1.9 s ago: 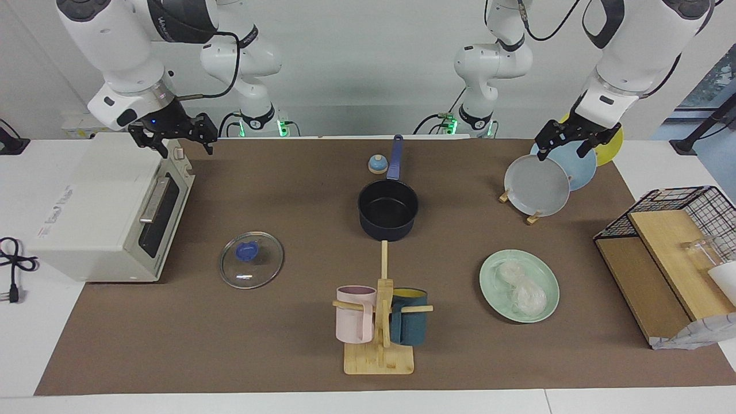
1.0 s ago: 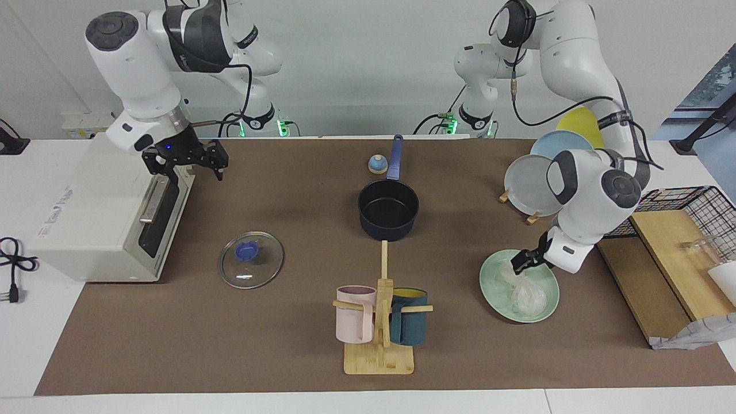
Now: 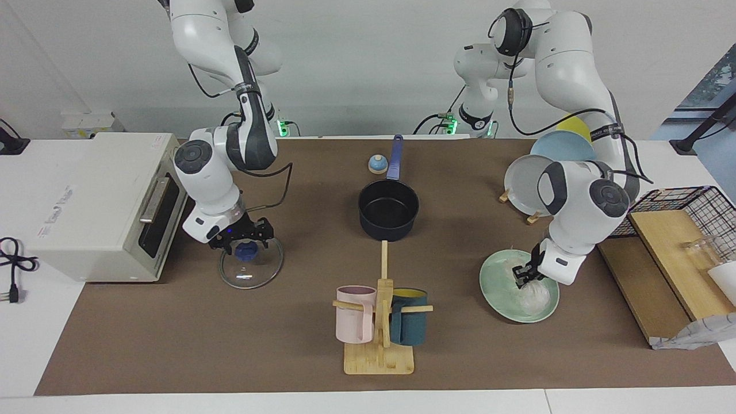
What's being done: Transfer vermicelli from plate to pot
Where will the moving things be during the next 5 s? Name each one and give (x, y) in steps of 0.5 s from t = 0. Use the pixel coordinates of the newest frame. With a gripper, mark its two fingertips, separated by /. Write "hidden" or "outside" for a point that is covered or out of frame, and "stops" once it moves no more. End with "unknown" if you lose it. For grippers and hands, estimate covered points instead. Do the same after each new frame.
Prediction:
white vermicelli bundle: (526, 287) (477, 219) (392, 187) (389, 203) (389, 211) stops
glass lid with blue knob: (252, 260) (252, 260) (252, 260) (252, 260) (252, 260) (265, 252) (338, 217) (378, 202) (386, 202) stops
robot's left gripper: (521, 288)/(530, 286) (467, 195)/(475, 193) (382, 184)/(390, 182) (382, 203)/(389, 201) (382, 211)/(390, 210) (409, 188)/(440, 182) (503, 166)/(538, 164) (525, 168)/(562, 166) (534, 160)/(572, 157) (539, 154)/(575, 150) (539, 154)/(576, 151)
robot's right gripper: (230, 251)/(264, 246) (237, 258)/(269, 249) (234, 259)/(267, 249) (236, 260)/(267, 250) (238, 260)/(261, 253) (248, 254)/(271, 246) (323, 214)/(346, 210) (368, 195)/(390, 194) (379, 194)/(401, 193) stops

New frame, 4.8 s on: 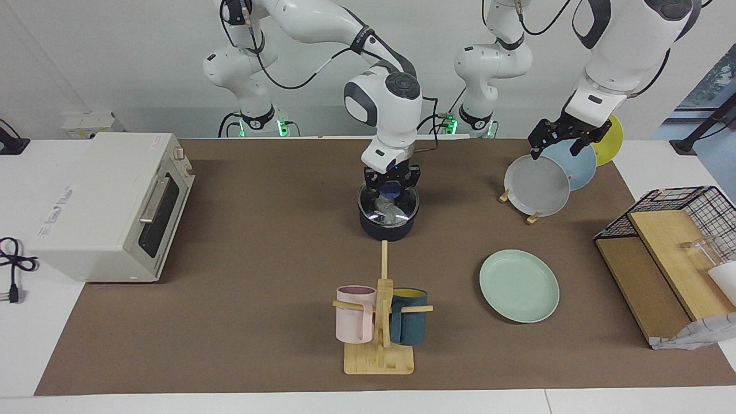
robot's right gripper: (378, 196)/(400, 195) (377, 198)/(399, 197) (358, 205)/(391, 205) (278, 186)/(317, 186) (210, 158)/(251, 156) (190, 162)/(230, 161) (179, 164)/(220, 163) (175, 156)/(215, 155) stops

